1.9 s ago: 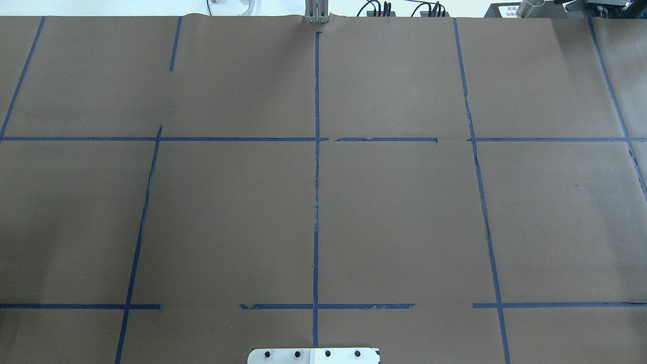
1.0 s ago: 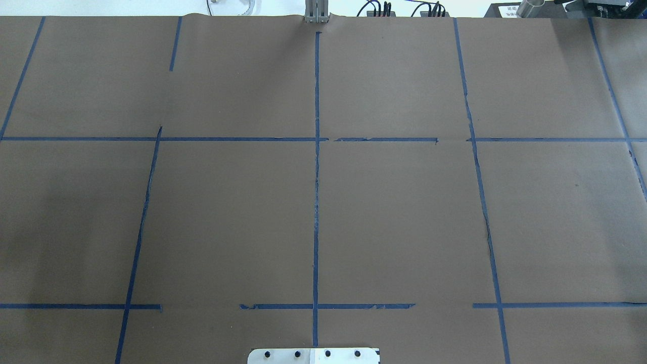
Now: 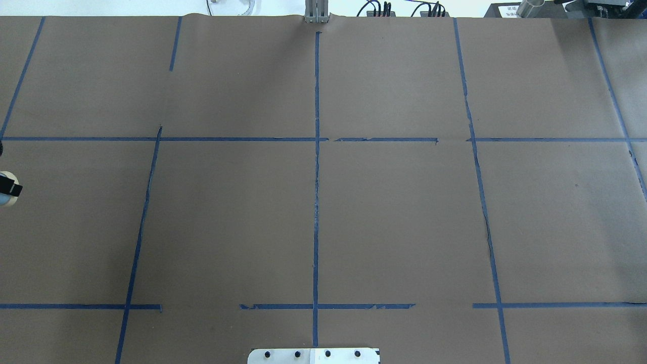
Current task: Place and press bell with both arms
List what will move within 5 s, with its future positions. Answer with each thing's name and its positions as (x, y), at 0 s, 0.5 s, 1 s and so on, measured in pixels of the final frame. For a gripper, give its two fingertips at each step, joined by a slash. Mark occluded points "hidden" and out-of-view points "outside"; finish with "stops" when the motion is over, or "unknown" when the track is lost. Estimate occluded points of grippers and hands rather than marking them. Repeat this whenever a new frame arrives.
light blue bell: (2, 189) (87, 161) (209, 158) (291, 148) (313, 149) stops
robot's left gripper: outside/(19, 191) (75, 157)/(106, 161) (197, 158)/(228, 157) (286, 146)/(311, 142) (303, 152)/(327, 148) (301, 152)/(332, 147) (299, 137)/(334, 132) (257, 118)/(295, 115) (142, 117)/(184, 123) (3, 104)/(45, 118) outside
robot's right gripper: outside outside outside outside outside outside outside outside outside (596, 135)/(630, 124) (503, 131)/(536, 121)

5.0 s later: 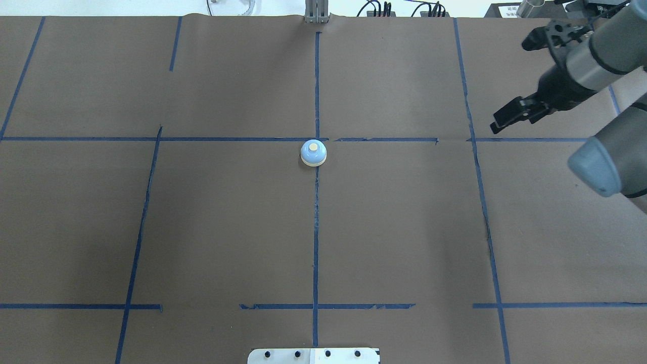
robot's right gripper: (495, 131)/(529, 121) (398, 128)/(436, 124) (323, 125)/(347, 126) (315, 138)/(315, 138) (313, 144)/(313, 144) (312, 146)/(312, 146) (312, 150)/(312, 150) (305, 140)/(305, 140) (313, 116)/(323, 117) (380, 98)/(414, 97) (490, 102)/(525, 95)

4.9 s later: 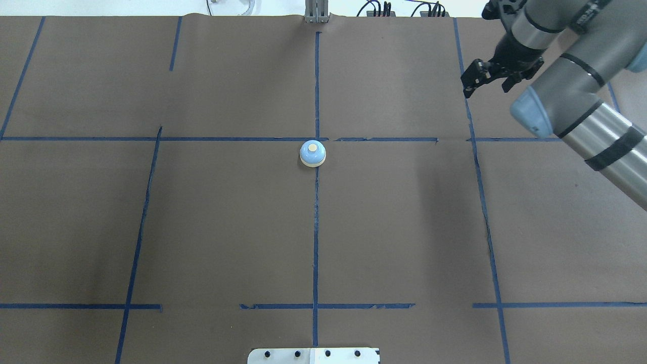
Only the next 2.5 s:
robot's right gripper: (468, 98)/(503, 93) (591, 129)/(624, 116) outside outside stops

